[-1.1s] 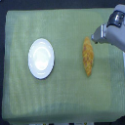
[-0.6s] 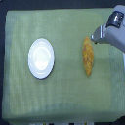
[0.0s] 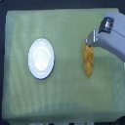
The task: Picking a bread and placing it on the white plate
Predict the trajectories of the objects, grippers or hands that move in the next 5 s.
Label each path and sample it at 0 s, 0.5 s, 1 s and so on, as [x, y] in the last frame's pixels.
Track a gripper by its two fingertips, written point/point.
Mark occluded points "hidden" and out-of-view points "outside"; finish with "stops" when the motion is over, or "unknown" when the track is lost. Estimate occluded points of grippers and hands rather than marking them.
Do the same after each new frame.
golden bread loaf: [88, 57] [88, 57] [88, 57] [88, 57] [88, 57] [88, 56] [88, 55] [88, 54] [88, 54] [87, 53] [85, 53]
robot gripper: [90, 46]/[106, 48] [82, 51]/[98, 53] [79, 54]/[95, 56] [81, 52]/[96, 54] [83, 48]/[97, 50] [83, 48]/[97, 50] [84, 47]/[97, 49] [86, 45]/[95, 46] [87, 45]/[93, 45] [87, 44]/[91, 45] [86, 44]/[90, 44]

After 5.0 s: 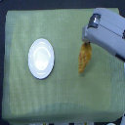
golden bread loaf: [85, 53] [72, 54] [55, 57] [46, 61] [44, 59] [43, 56] stops
robot gripper: [86, 44]/[90, 44] [72, 44]/[76, 45] [55, 47]/[59, 48] [45, 52]/[49, 53] [43, 51]/[47, 51] [42, 48]/[46, 49] [41, 44]/[49, 44] [40, 39]/[51, 40] [40, 34]/[54, 35] [44, 27]/[61, 29] [65, 16]/[82, 18]

